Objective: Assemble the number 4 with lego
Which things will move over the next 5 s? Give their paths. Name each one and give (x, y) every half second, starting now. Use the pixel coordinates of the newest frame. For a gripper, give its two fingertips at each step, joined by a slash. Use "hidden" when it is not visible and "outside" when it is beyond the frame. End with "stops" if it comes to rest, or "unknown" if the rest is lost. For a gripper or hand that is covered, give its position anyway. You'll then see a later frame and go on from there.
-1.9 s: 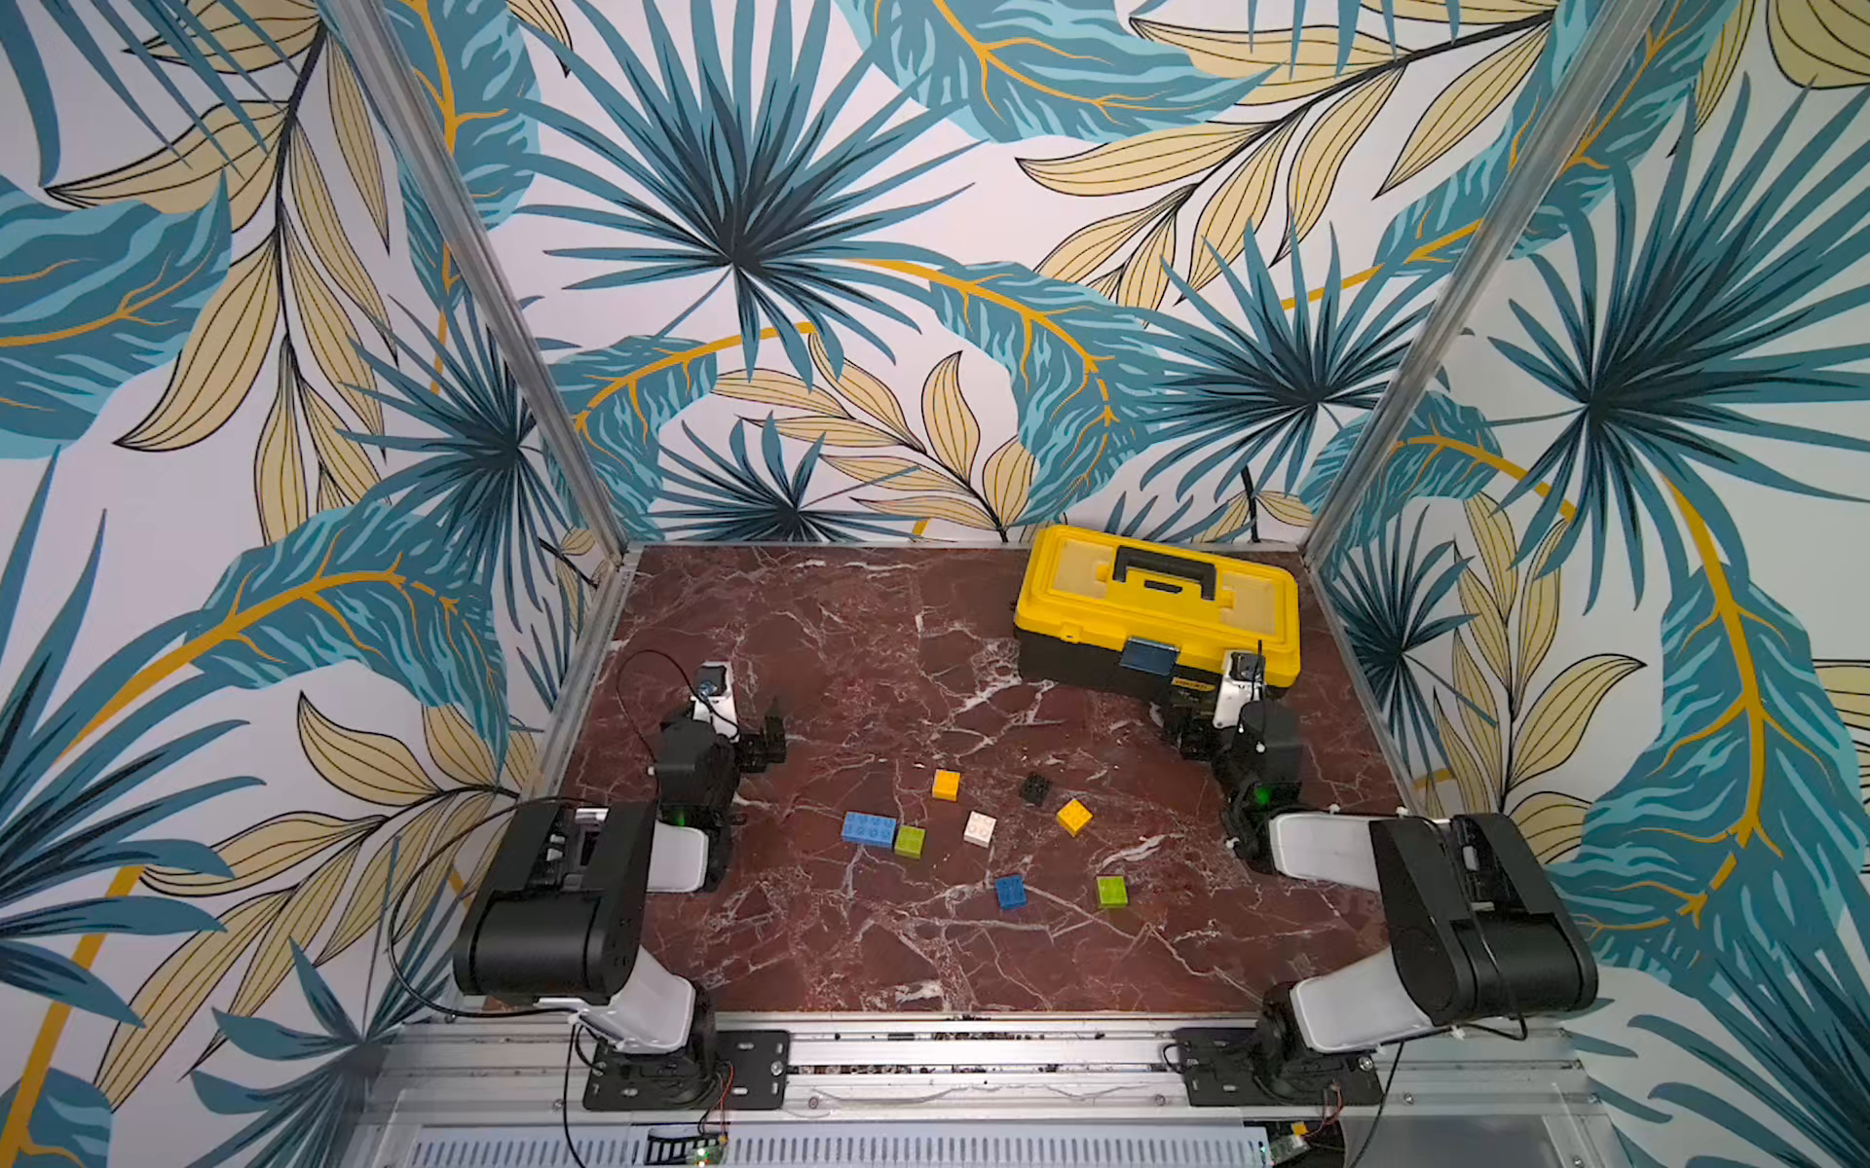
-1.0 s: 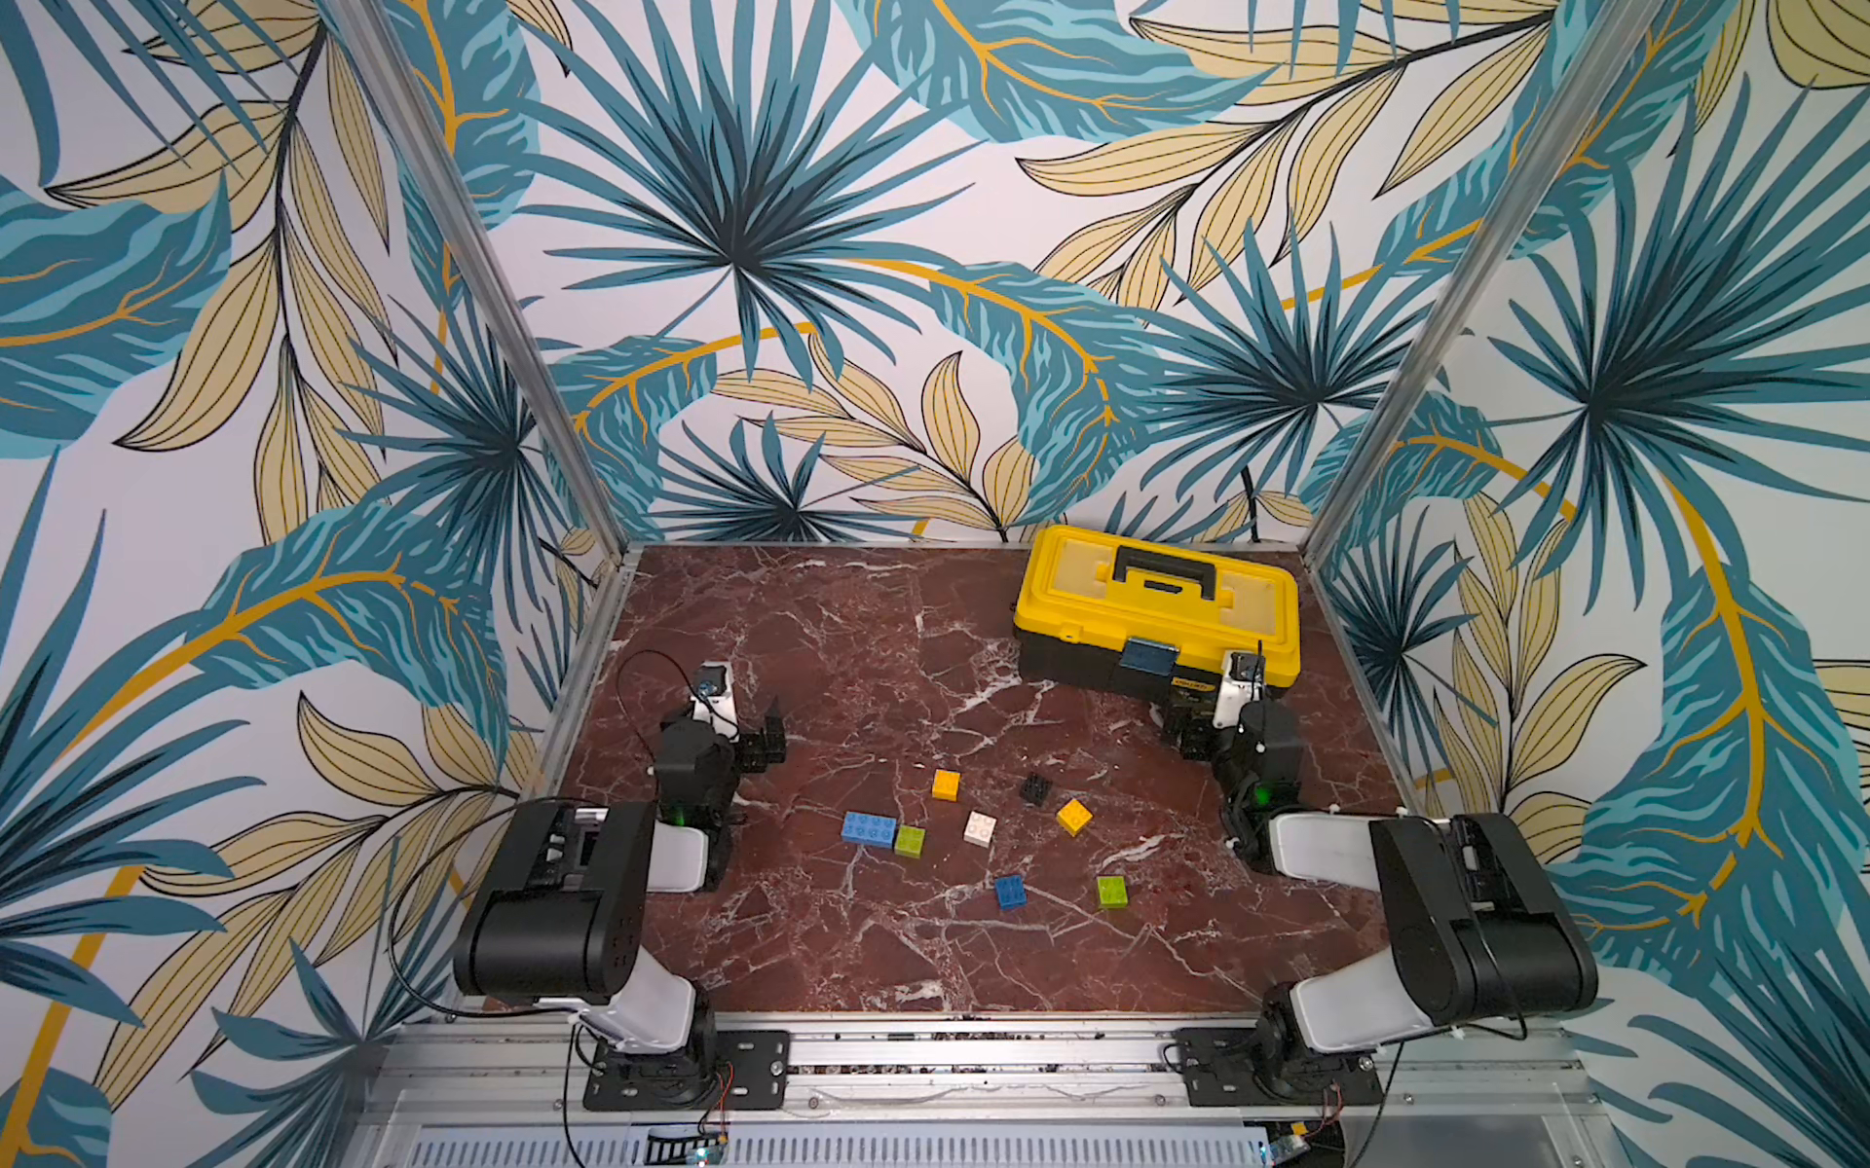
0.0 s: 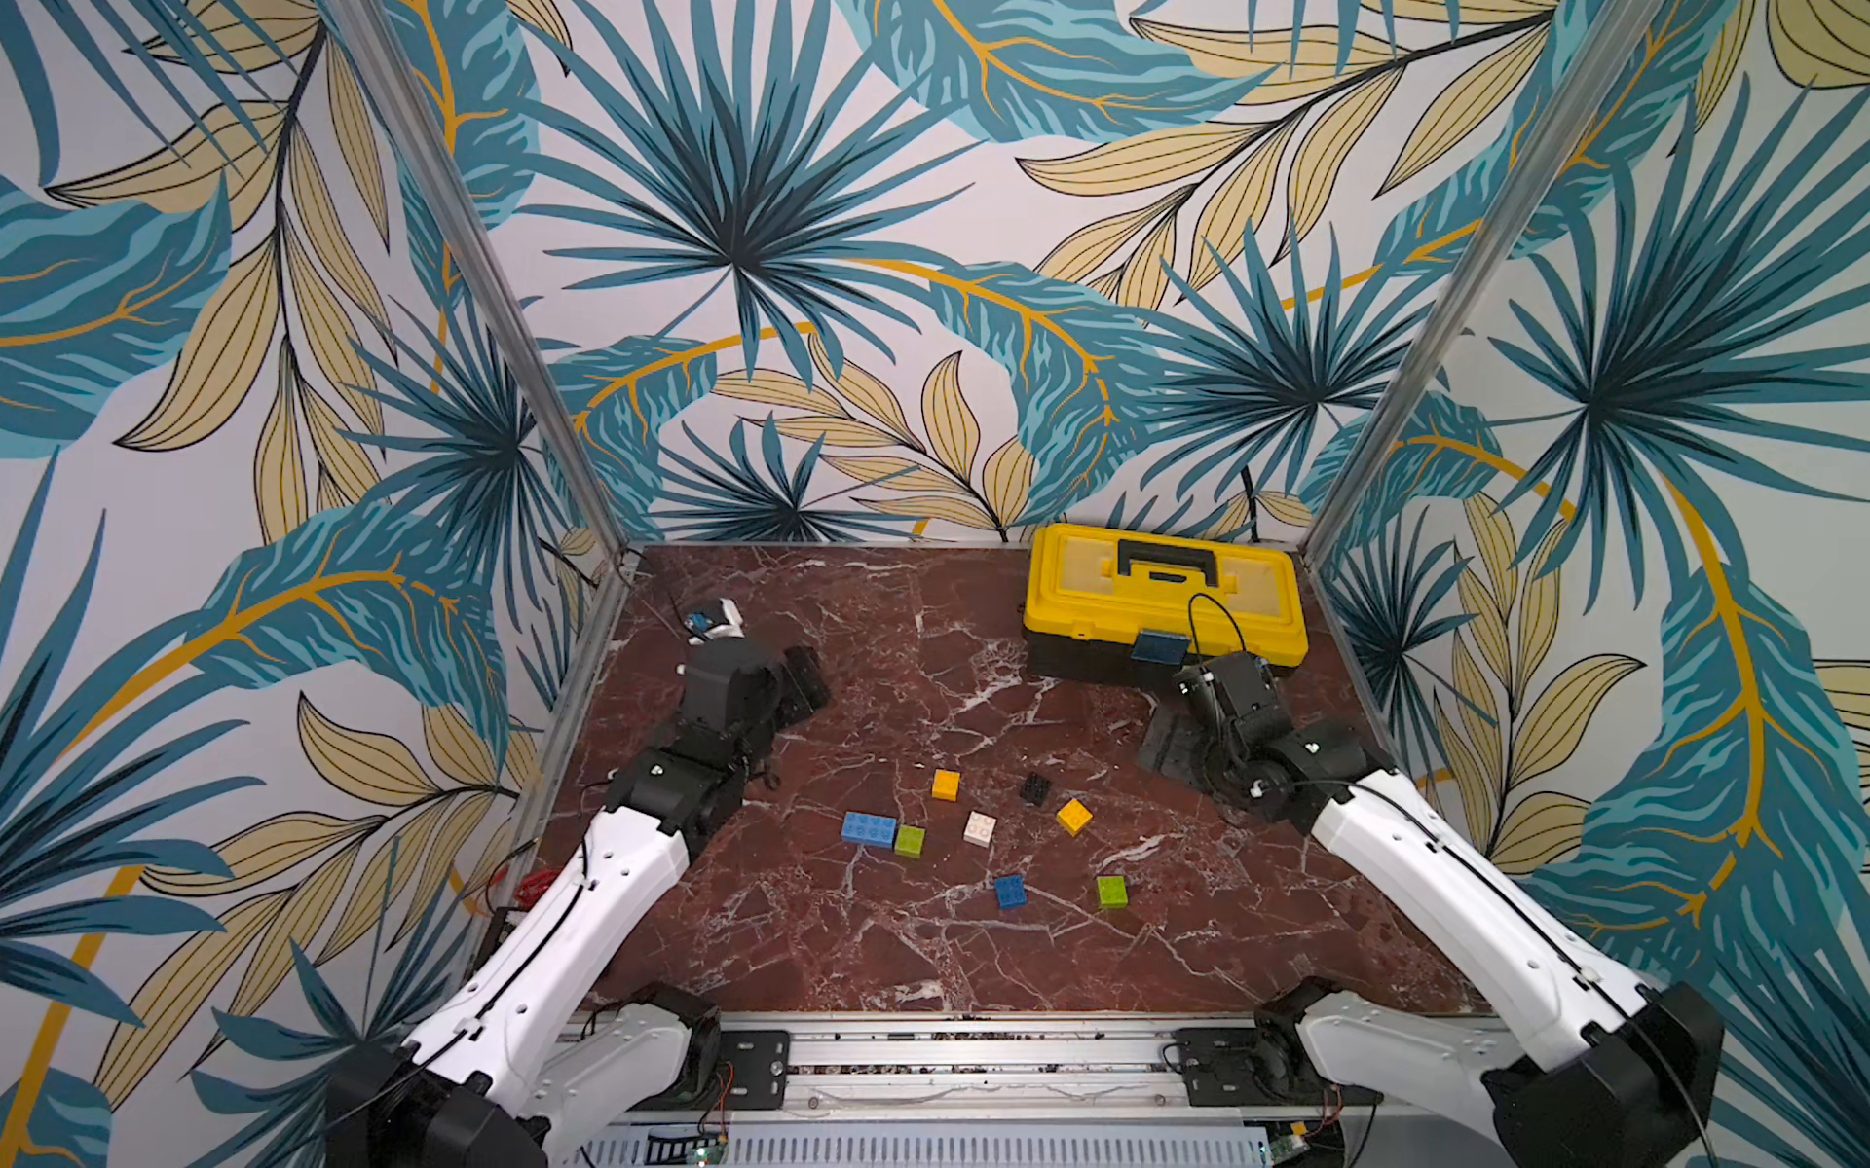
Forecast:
robot's left gripper: (754, 680)/(813, 653) (832, 771)/(875, 753) (830, 790)/(871, 772) (830, 794)/(870, 776) (832, 797)/(871, 780) (827, 804)/(861, 789) stops
robot's right gripper: (1152, 742)/(1229, 774) (1111, 854)/(1157, 863) (1091, 883)/(1132, 884) (1094, 894)/(1132, 893) (1090, 890)/(1113, 889) (1038, 840)/(1060, 838) (1055, 818)/(1077, 816) (1094, 785)/(1117, 785) (1111, 814)/(1133, 814) (1103, 810)/(1126, 810) (1089, 816)/(1111, 813)

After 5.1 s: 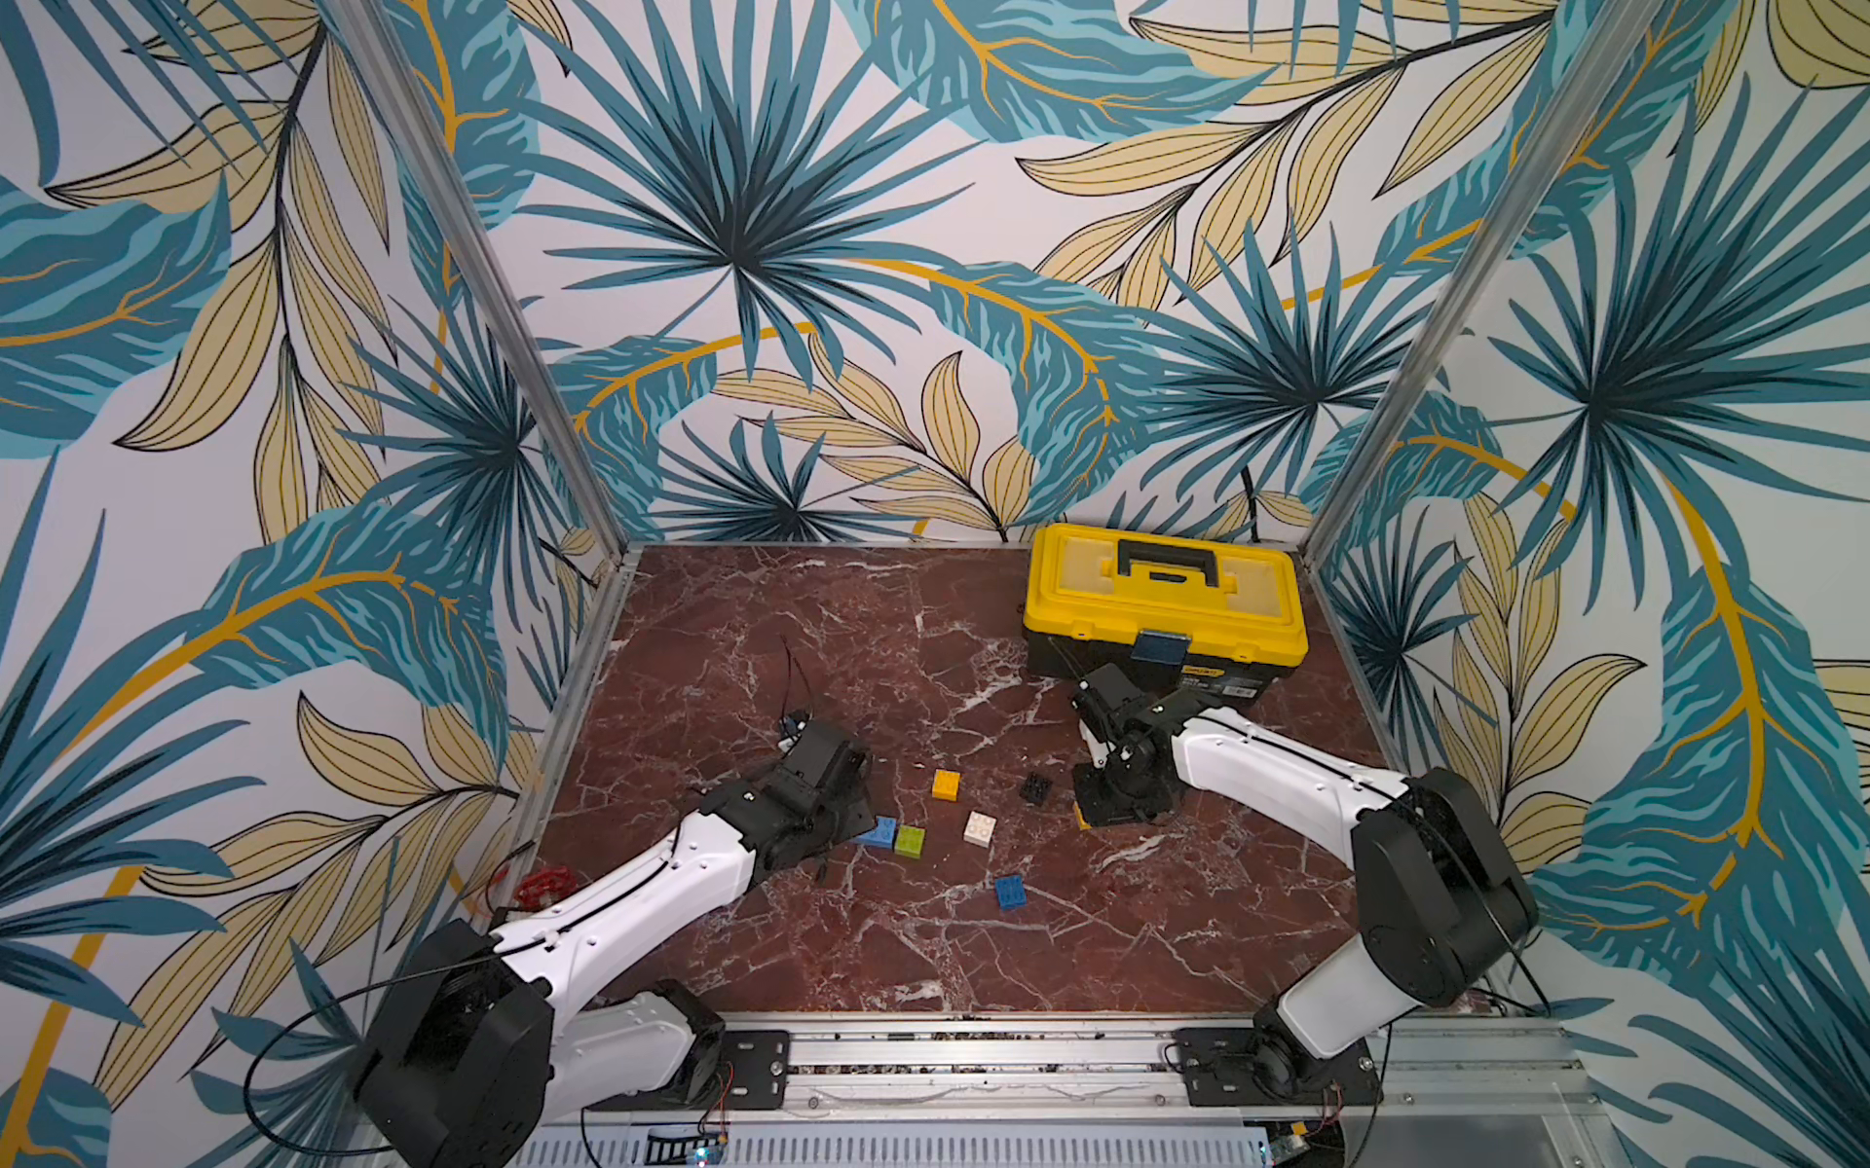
robot's right gripper: (1088, 817)/(1109, 814) (1081, 813)/(1102, 810) (1081, 816)/(1102, 814) (1077, 831)/(1116, 828) (1019, 844)/(1067, 835) (997, 891)/(1039, 879) (1004, 894)/(1028, 887) (999, 793)/(1022, 790) (1020, 763)/(1044, 766) (1025, 775)/(1047, 781) (1025, 782)/(1047, 790)

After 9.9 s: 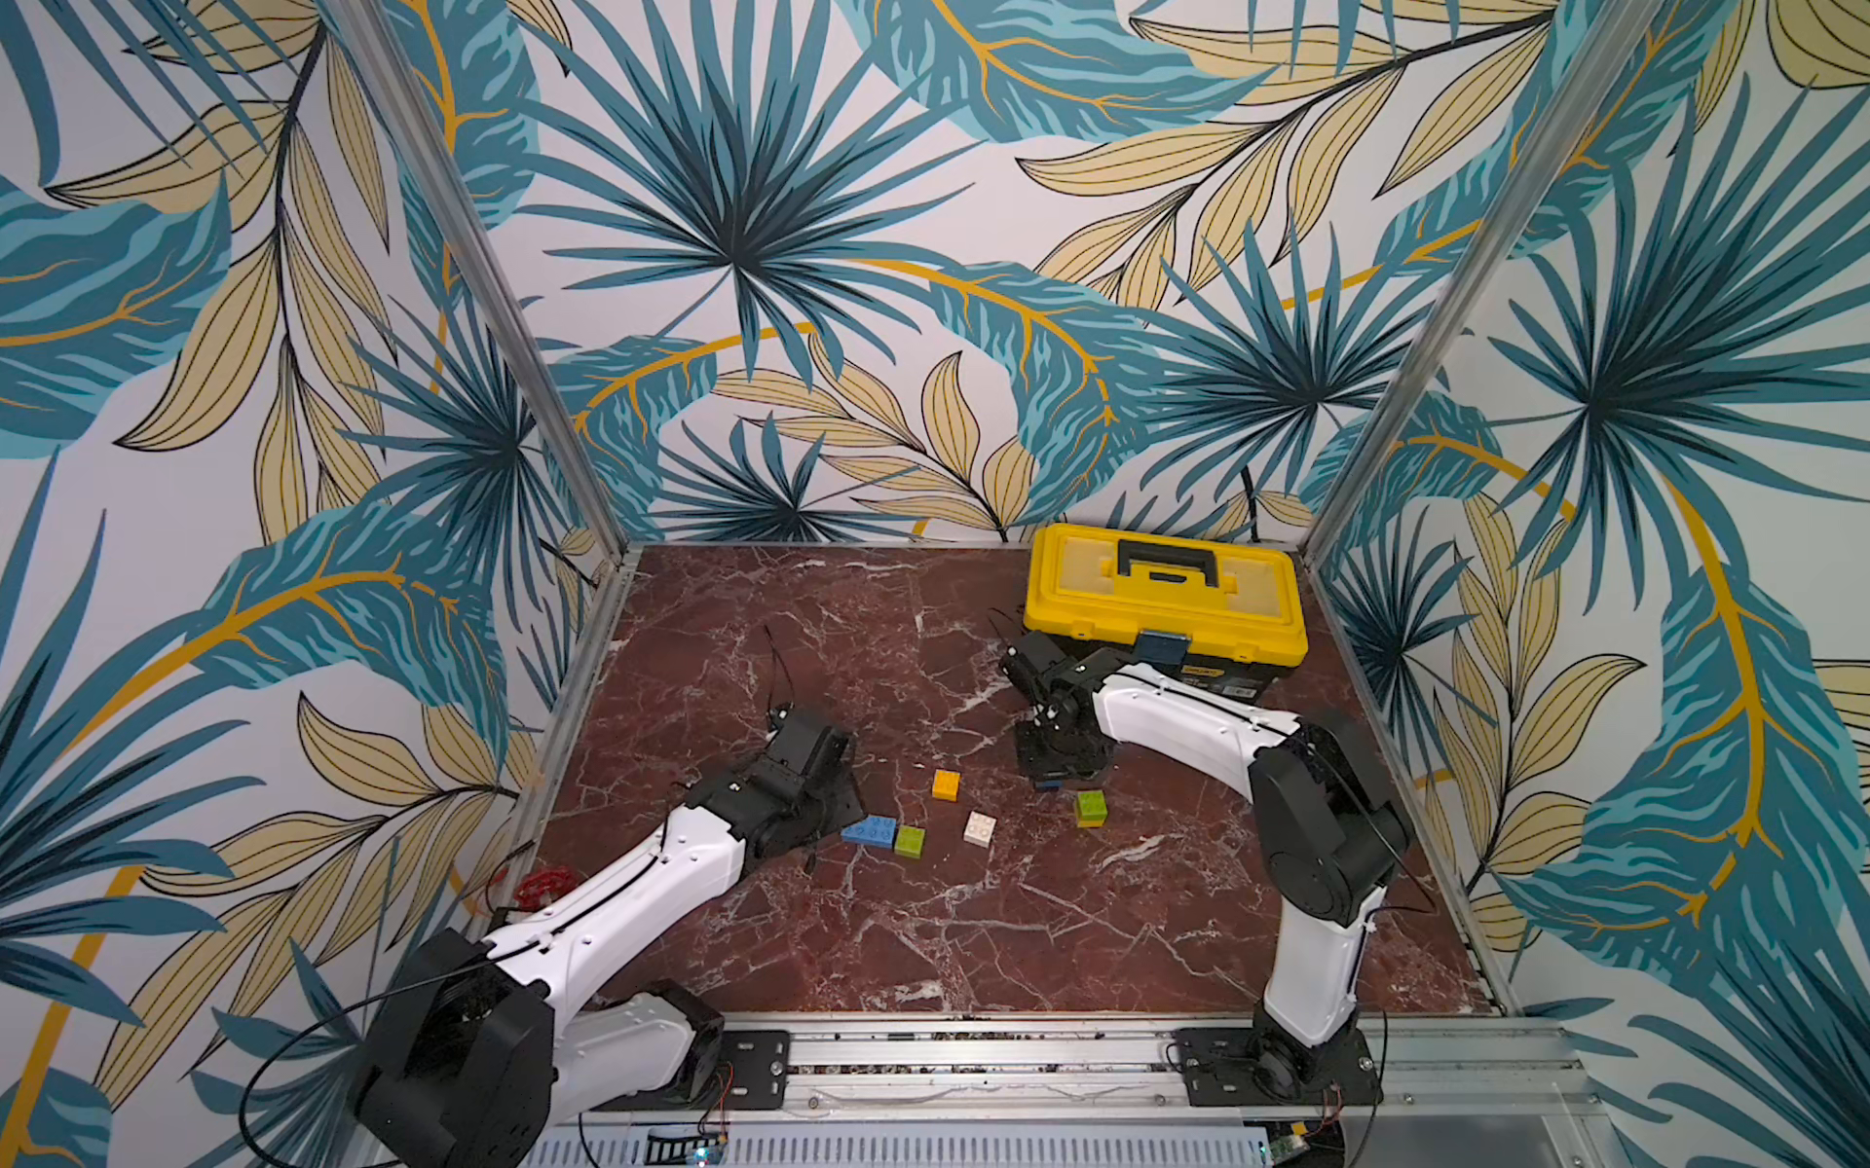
yellow square brick: (944, 785) (944, 785) (944, 785) hidden hidden (944, 785) hidden hidden hidden (1002, 794) (1002, 794)
robot's left gripper: (824, 809)/(858, 793) (816, 808)/(849, 790) (807, 821)/(840, 802) (804, 832)/(835, 813) stops
robot's right gripper: (1037, 780)/(1059, 778) (1040, 789)/(1081, 786) (982, 814)/(1029, 808) (928, 800)/(975, 796) (920, 787)/(965, 784) (931, 787)/(966, 785) (942, 786)/(963, 784) (978, 802)/(1000, 801) (986, 794)/(1008, 793) stops

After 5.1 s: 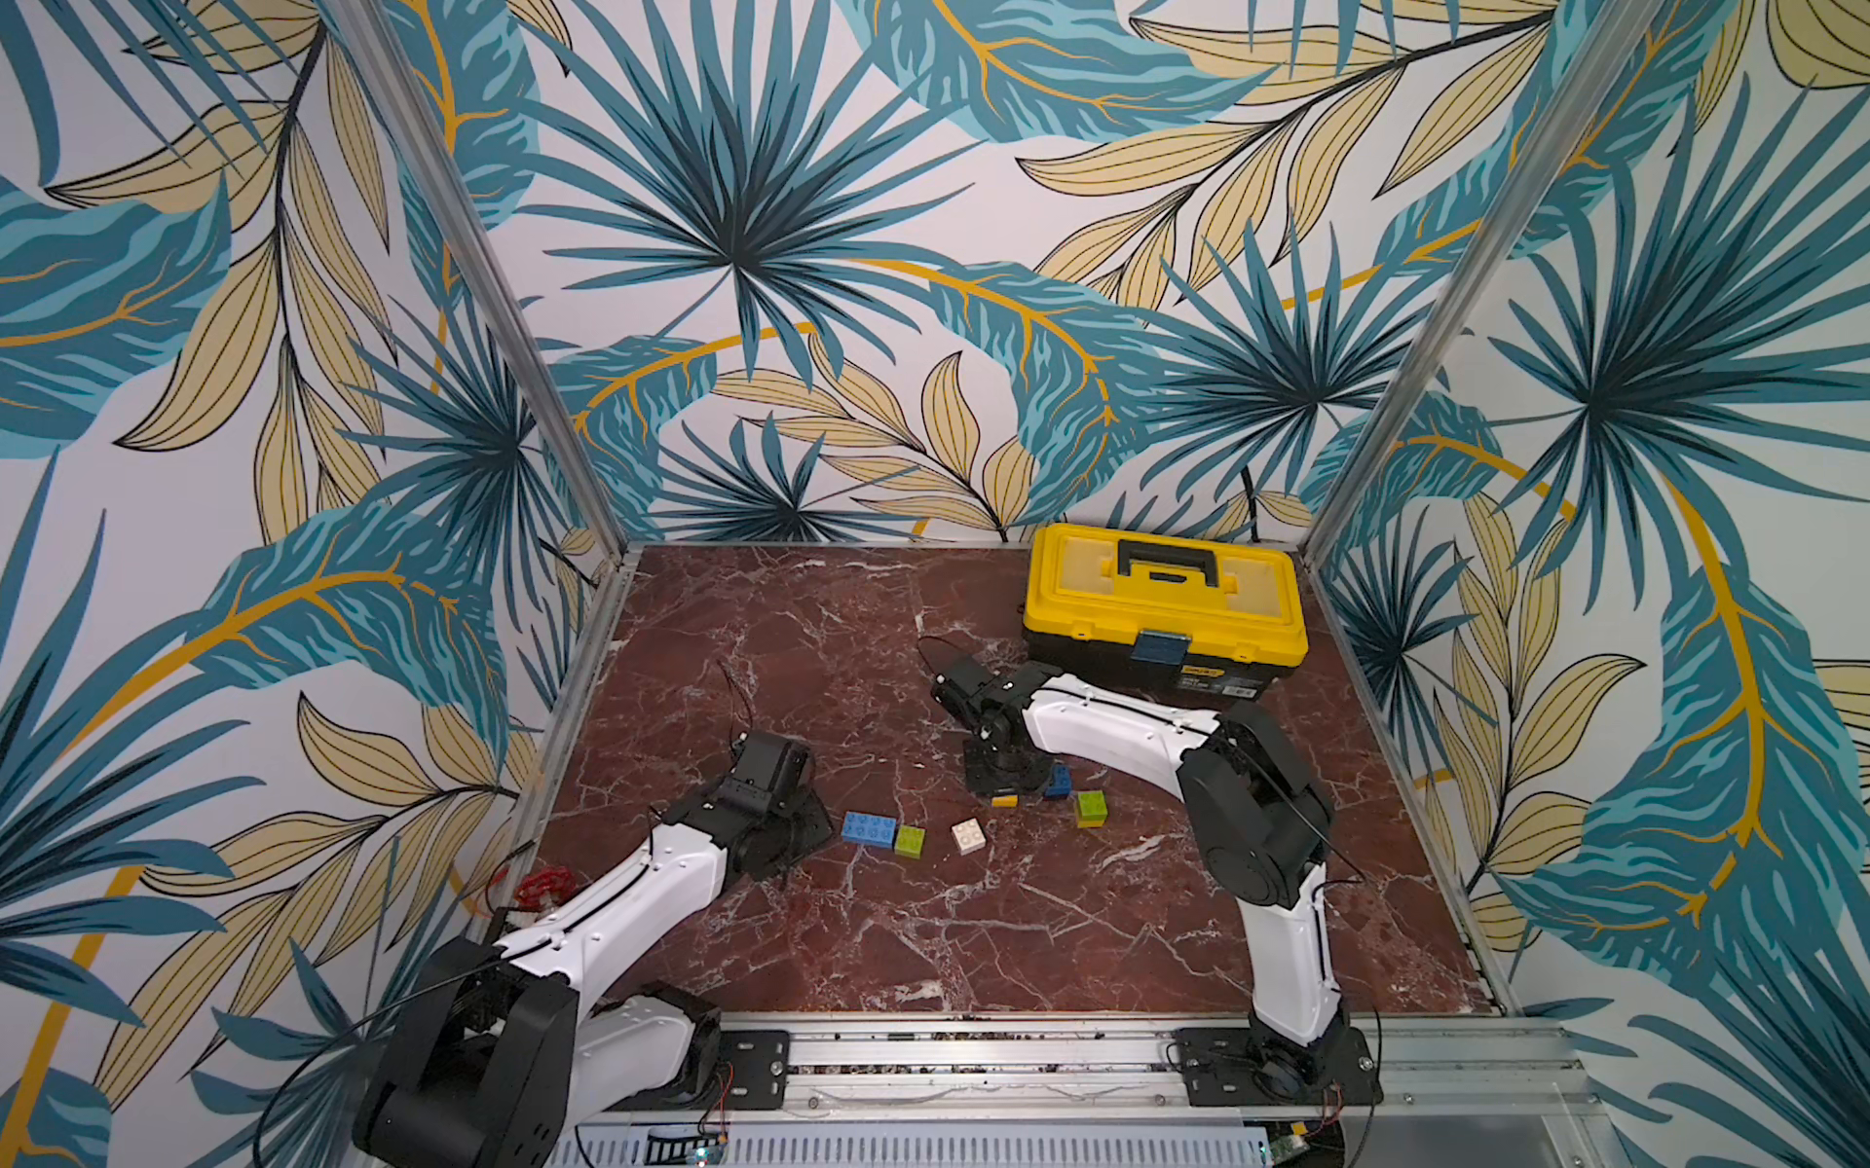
yellow square brick: (1002, 794) (1002, 794) hidden hidden hidden hidden hidden (982, 859) (966, 880) (951, 877) (955, 857)
white square brick: (967, 835) (967, 835) (967, 835) hidden hidden hidden hidden (984, 867) (966, 886) (951, 883) (955, 863)
robot's left gripper: (799, 841)/(828, 822) (799, 841)/(828, 822) (799, 844)/(828, 825) (798, 846)/(827, 827) (798, 846)/(827, 827) (799, 845)/(827, 827) (818, 838)/(830, 830) (830, 831)/(838, 826) (853, 837)/(860, 833) (866, 832)/(874, 828) (868, 825)/(878, 820)
robot's right gripper: (989, 788)/(1017, 785) (993, 793)/(1015, 791) (973, 823)/(995, 815) (957, 837)/(978, 827) (957, 836)/(978, 826) (961, 843)/(981, 831) (965, 843)/(986, 833) (976, 857)/(999, 851) (954, 878)/(978, 875) (930, 882)/(954, 879) (942, 856)/(966, 853)

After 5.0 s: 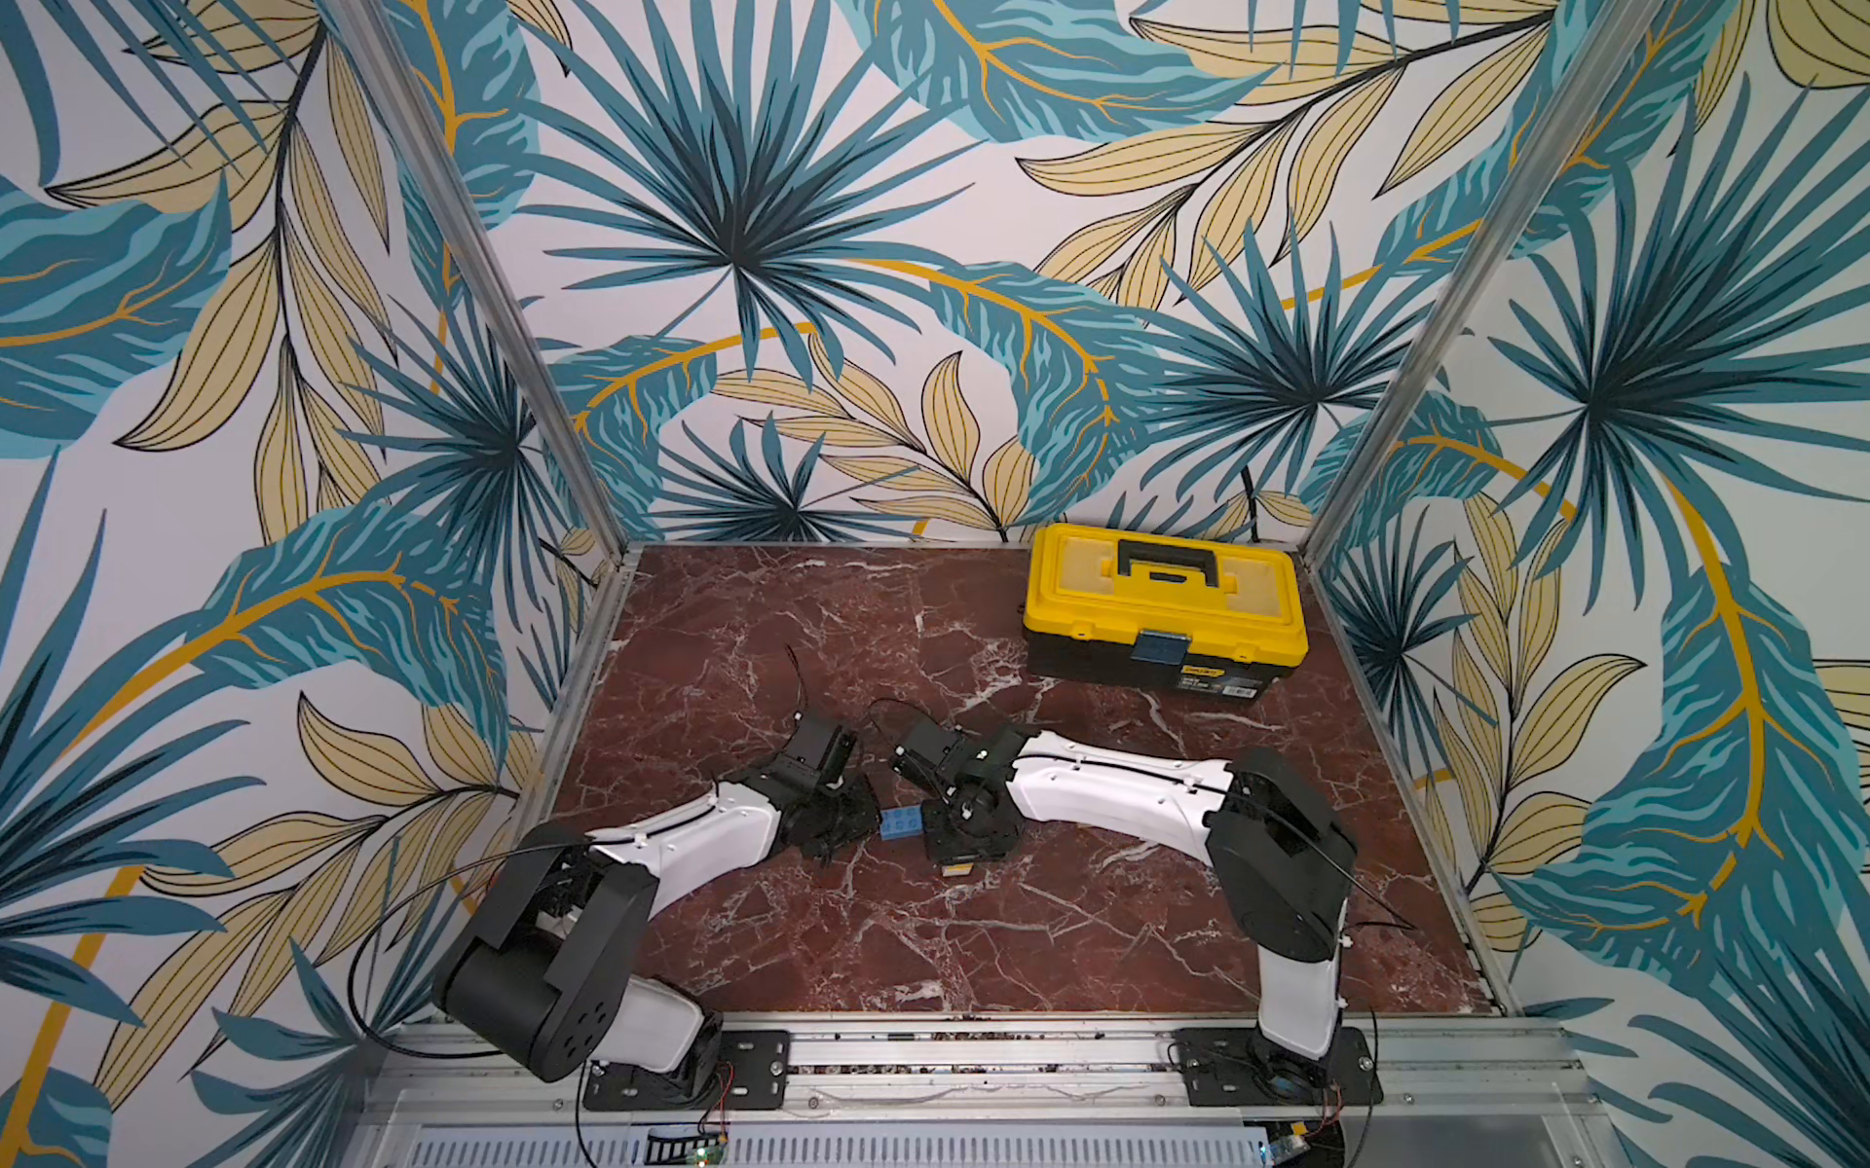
yellow square brick: (955, 856) (964, 838) (955, 832) (947, 809) hidden hidden hidden (941, 803) stops
white square brick: (955, 861) (964, 844) (955, 838) (947, 815) stops
robot's right gripper: (944, 854)/(967, 852) (952, 835)/(975, 834) (945, 830)/(968, 828) (942, 801)/(966, 799) (929, 798)/(953, 795) (925, 802)/(948, 798) (924, 805)/(948, 802) (923, 805)/(946, 802) (924, 808)/(947, 805) (924, 785)/(967, 779) (1037, 788)/(1090, 777)

